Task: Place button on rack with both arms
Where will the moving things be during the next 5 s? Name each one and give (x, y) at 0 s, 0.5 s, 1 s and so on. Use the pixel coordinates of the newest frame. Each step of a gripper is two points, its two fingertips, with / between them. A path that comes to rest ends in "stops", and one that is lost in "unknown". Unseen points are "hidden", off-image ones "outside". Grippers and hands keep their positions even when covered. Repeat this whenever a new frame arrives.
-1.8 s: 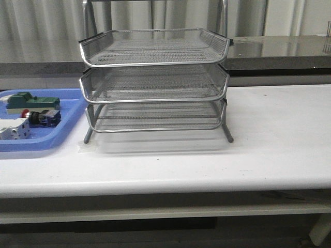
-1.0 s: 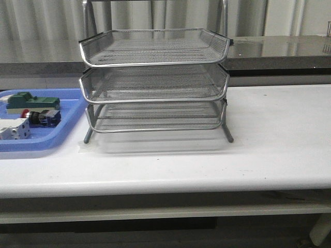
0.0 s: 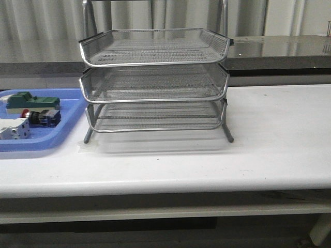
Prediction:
silver wire mesh tray: (154, 84) (154, 84) (154, 84) (154, 84) (154, 84) (154, 84) (153, 83) (152, 85) (151, 97) (151, 103) (150, 104)
robot's right gripper: outside outside (324, 67)/outside (255, 63)/(273, 79) (223, 82)/(238, 95) (202, 86)/(216, 99) (207, 91)/(211, 95) (209, 98)/(213, 102) (223, 117)/(228, 121) (232, 122)/(236, 126) (223, 120)/(240, 134)

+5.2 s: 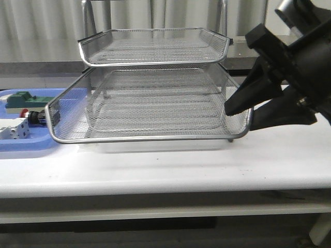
robot's left gripper: outside outside outside outside outside outside outside outside outside outside outside/(21, 57)
robot's right gripper: (227, 111)/(246, 126) (283, 84)/(306, 94) outside outside outside stops

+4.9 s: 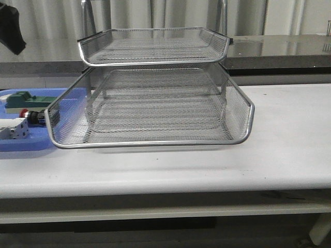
red-capped push button switch: (41, 117) (41, 117) (41, 117) (41, 117) (41, 117) (38, 115) (36, 88) (31, 50) (29, 22) (40, 20) (115, 59)
robot's left gripper: outside/(14, 49) (21, 71)/(40, 84) (30, 96)/(42, 110) (35, 103)/(46, 119) (39, 111)/(49, 127) (43, 116)/(48, 124) (40, 87)/(46, 92) (33, 48)/(43, 51) (31, 17)/(43, 20) (37, 18)/(48, 21) (133, 58)/(143, 64)

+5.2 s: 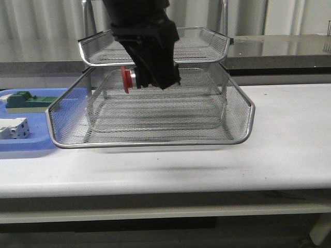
red-capped push button switch: (151, 78) (155, 101) (156, 107) stops
robot's left gripper: (160, 77)/(170, 84) (164, 100)/(173, 108) (160, 102)/(178, 120) (163, 73)/(184, 85) outside outside outside outside outside outside outside

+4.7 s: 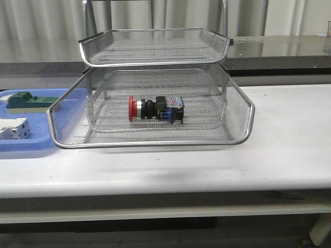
silver wire mesh tray: (151, 106) (151, 106) (151, 106) (151, 106) (151, 106) (153, 103) (153, 92) (154, 83) stops
red-capped push button switch: (156, 109) (156, 109) (156, 109) (156, 109) (156, 109) (158, 107) (160, 94) (159, 82) (158, 79) stops
robot's right gripper: outside outside outside (259, 157)/(259, 157) (212, 183)/(212, 183) (185, 166)/(185, 166) (174, 134)/(174, 134) (180, 110)/(180, 110) (186, 109)/(186, 109) (256, 61)/(256, 61) outside

